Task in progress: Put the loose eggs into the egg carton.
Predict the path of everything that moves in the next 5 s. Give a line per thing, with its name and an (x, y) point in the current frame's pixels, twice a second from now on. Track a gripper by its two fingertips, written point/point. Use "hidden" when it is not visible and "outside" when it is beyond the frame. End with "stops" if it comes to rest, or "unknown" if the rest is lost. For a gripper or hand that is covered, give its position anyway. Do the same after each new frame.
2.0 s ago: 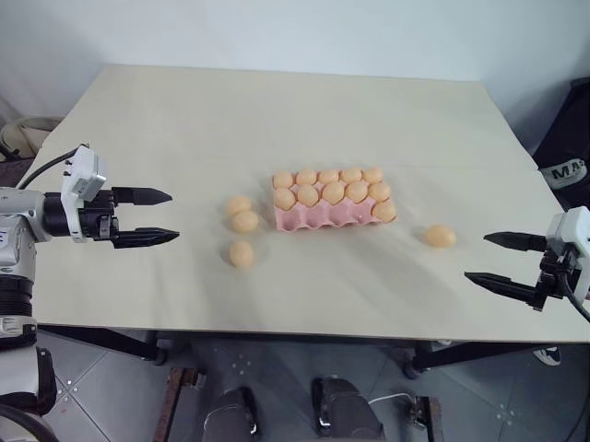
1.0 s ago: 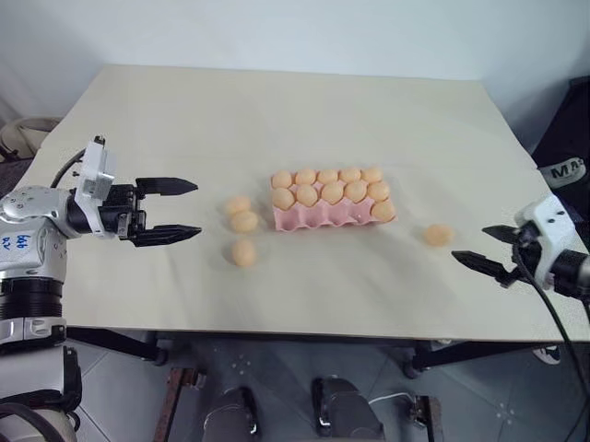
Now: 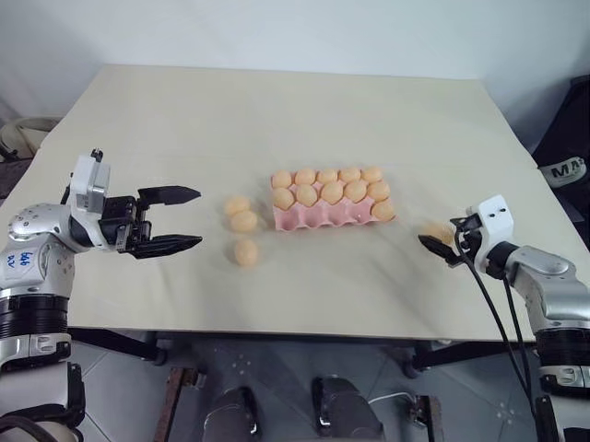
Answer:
light brown egg: (439, 235) (438, 232) (367, 189) (350, 206) (360, 203) (361, 208) (363, 210) (363, 210) (369, 209) stops
light brown egg: (246, 252) (244, 252) (245, 253) (231, 254) (225, 256) (224, 255) (227, 256) (229, 255) (237, 253) stops
left gripper: (201, 194)/(203, 239) (199, 192)/(201, 239) (197, 199)/(199, 245) (189, 203)/(192, 250) (188, 200)/(191, 248) (186, 197)/(192, 245) (162, 198)/(180, 238) (130, 233)/(164, 255) (156, 249)/(197, 260) (211, 239)/(248, 250) (227, 243)/(256, 250)
right gripper: (449, 220)/(418, 236) (447, 224)/(424, 233) (379, 177)/(354, 190) (363, 196)/(339, 210) (372, 193)/(348, 209) (375, 181)/(348, 209) (398, 184)/(379, 221) (444, 215)/(437, 257) (446, 203)/(441, 245) (442, 203)/(437, 245) (442, 211)/(434, 251)

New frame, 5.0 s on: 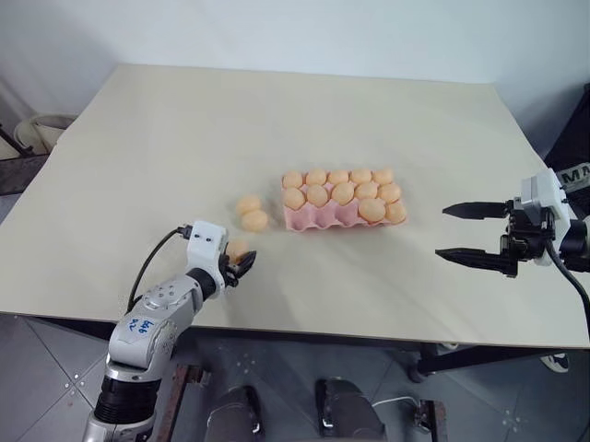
light brown egg: (372, 210) (379, 211) (387, 213) stops
light brown egg: (238, 251) (259, 213) (328, 212) (357, 193) (362, 201) (363, 215) stops
light brown egg: (254, 221) hidden hidden (266, 219) (269, 219) (267, 219) hidden hidden hidden (270, 218) (267, 216)
light brown egg: (248, 205) (257, 203) (267, 204) (265, 203) (263, 203) (263, 203) hidden hidden hidden (264, 203) (265, 202)
left gripper: (227, 243)/(256, 250) (249, 203)/(280, 215) (318, 201)/(347, 216) (345, 186)/(372, 198) (352, 190)/(382, 205) (339, 186)/(378, 202) (269, 181)/(319, 186) (251, 193)/(298, 196) (248, 202)/(290, 205) (245, 211)/(281, 215) (253, 209)/(282, 211)
right gripper: (442, 211)/(434, 251) (446, 210)/(438, 250) (454, 214)/(442, 254) (457, 216)/(442, 256) (457, 218)/(442, 258) (460, 214)/(444, 254) (468, 197)/(459, 240) (464, 190)/(456, 234) (459, 191)/(451, 233) (454, 192)/(446, 233) (454, 197)/(445, 237)

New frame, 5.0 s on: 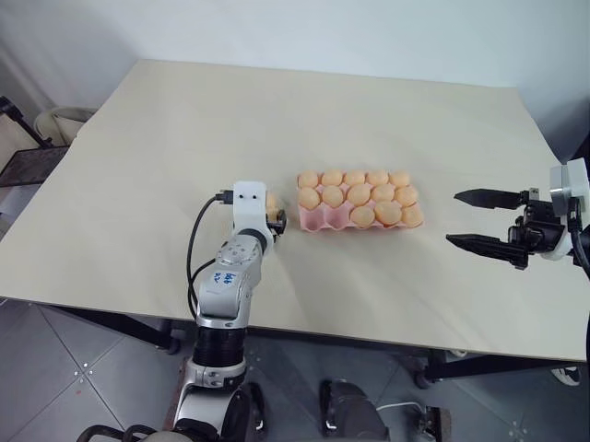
light brown egg: (267, 216) (267, 220) (265, 217) (267, 218) (267, 218) (299, 216) (330, 213) (340, 214) stops
light brown egg: (265, 202) (265, 201) (264, 203) (263, 201) (262, 200) (262, 199) (263, 198) (257, 194) (254, 190) (254, 187) (258, 191)
left gripper: (253, 209)/(282, 211) (242, 207)/(269, 208) (246, 207)/(277, 209) (250, 210)/(281, 213) (254, 213)/(281, 215) (286, 210)/(313, 215) (318, 207)/(346, 214) (312, 196)/(354, 208) (260, 200)/(308, 207) (184, 232)/(238, 236) (192, 202)/(242, 204)
right gripper: (454, 197)/(445, 237) (453, 196)/(444, 237) (453, 198)/(444, 237) (454, 197)/(444, 235) (454, 196)/(443, 234) (458, 199)/(446, 237) (462, 201)/(449, 241) (465, 202)/(450, 241) (462, 197)/(449, 236) (455, 189)/(445, 227) (448, 190)/(440, 227)

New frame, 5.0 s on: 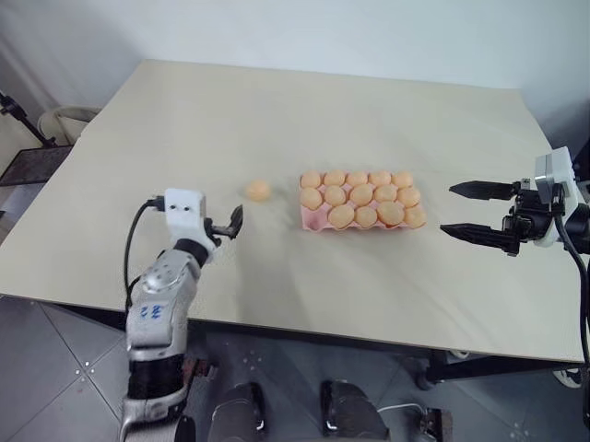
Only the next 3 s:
light brown egg: (258, 191) (261, 203) (263, 202) (284, 204) (305, 207) (309, 211) (308, 215)
left gripper: (192, 202)/(242, 204) (238, 189)/(273, 194) (252, 191)/(285, 198) (279, 192)/(307, 205) (306, 194)/(328, 211) (302, 186)/(324, 210) (287, 169)/(312, 202)
right gripper: (448, 190)/(440, 227) (445, 195)/(437, 232) (446, 193)/(437, 232) (454, 199)/(442, 237) (461, 205)/(448, 242) (464, 205)/(449, 243) (466, 201)/(450, 239)

